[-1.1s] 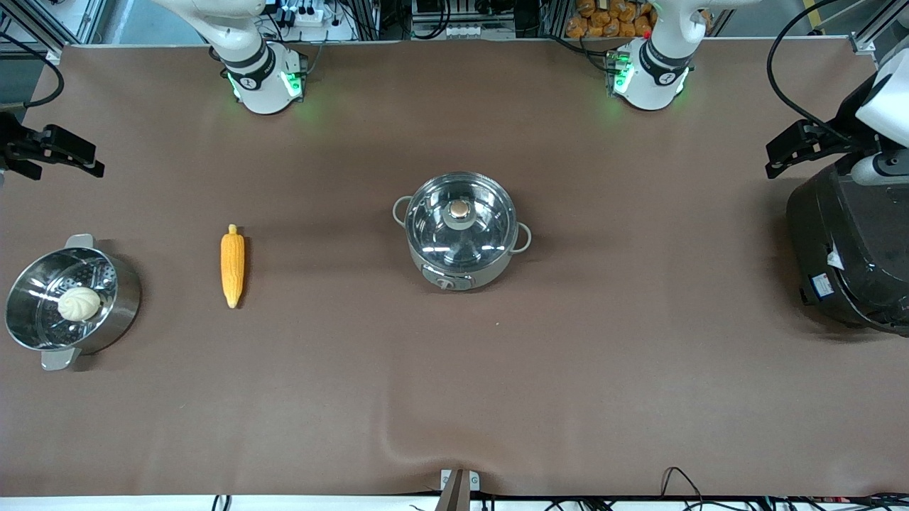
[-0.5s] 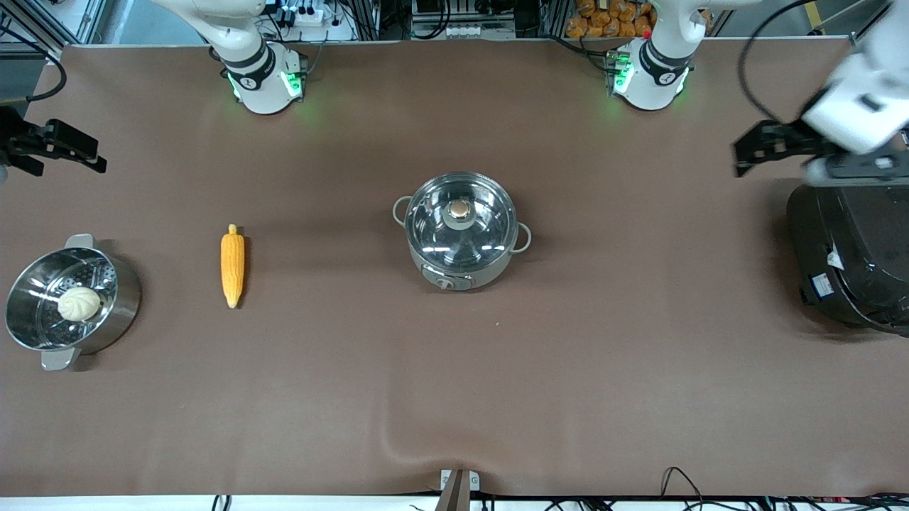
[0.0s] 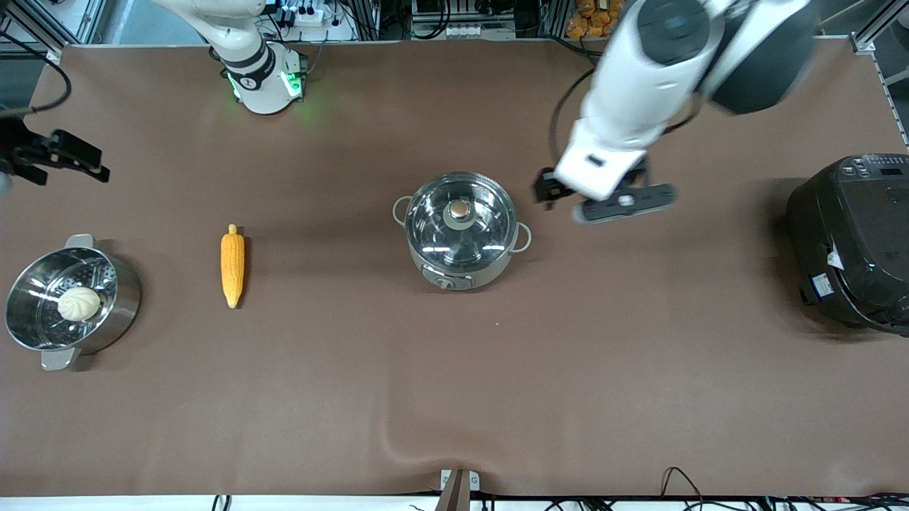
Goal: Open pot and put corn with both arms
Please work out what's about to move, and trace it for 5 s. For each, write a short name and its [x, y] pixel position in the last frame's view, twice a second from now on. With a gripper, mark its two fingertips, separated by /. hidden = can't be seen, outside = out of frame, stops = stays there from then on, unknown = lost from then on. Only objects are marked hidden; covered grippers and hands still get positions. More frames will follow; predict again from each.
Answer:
yellow corn cob: [233, 265] [233, 265] [233, 265] [234, 266] [236, 267] [231, 269] [243, 265] [277, 253] [347, 240] [428, 226] [451, 221]
glass pot lid with knob: [460, 220] [460, 220] [460, 220] [460, 220] [460, 220] [460, 220] [489, 222] [556, 228] [635, 244] [681, 266] [671, 268]
robot's left gripper: [551, 205]/[603, 194] [462, 219]/[506, 204] [449, 221]/[490, 206] [443, 221]/[484, 208] [443, 222]/[482, 209] [450, 221]/[475, 212] [451, 220]/[471, 213] [498, 207]/[522, 200] [636, 244]/[663, 239] [687, 278]/[711, 275] [665, 265]/[685, 262]
robot's right gripper: [48, 179]/[106, 177] [103, 229]/[151, 227] [153, 257]/[196, 255] [196, 255]/[232, 252] [224, 263]/[258, 258] [233, 267]/[249, 265] [203, 260]/[220, 257] [217, 256]/[233, 254] [351, 233]/[367, 234] [435, 215]/[451, 218] [443, 209]/[463, 214]

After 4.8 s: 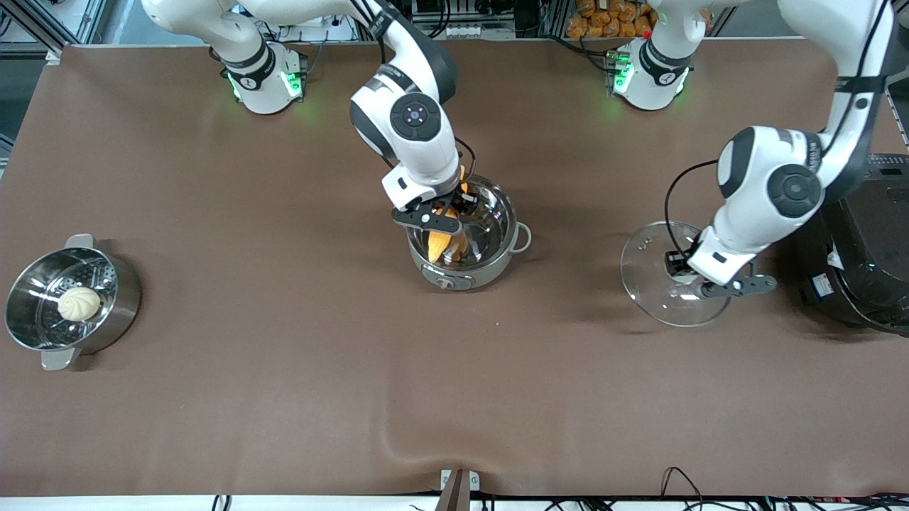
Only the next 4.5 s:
glass pot lid with knob: [679, 273] [664, 263] [657, 264] stops
robot's left gripper: [673, 272]/[695, 270] [661, 264]/[681, 261] [653, 265]/[674, 262] [687, 279]/[730, 271] [765, 232]/[824, 218] [788, 189]/[851, 177] [793, 182]/[859, 177] [776, 174]/[839, 170] stops
robot's right gripper: [442, 211]/[457, 214] [431, 212]/[464, 221] [361, 244]/[400, 260] [239, 273]/[278, 291] [139, 235]/[188, 243] [73, 181]/[130, 182] [50, 152]/[109, 153] [40, 147]/[100, 149] stops

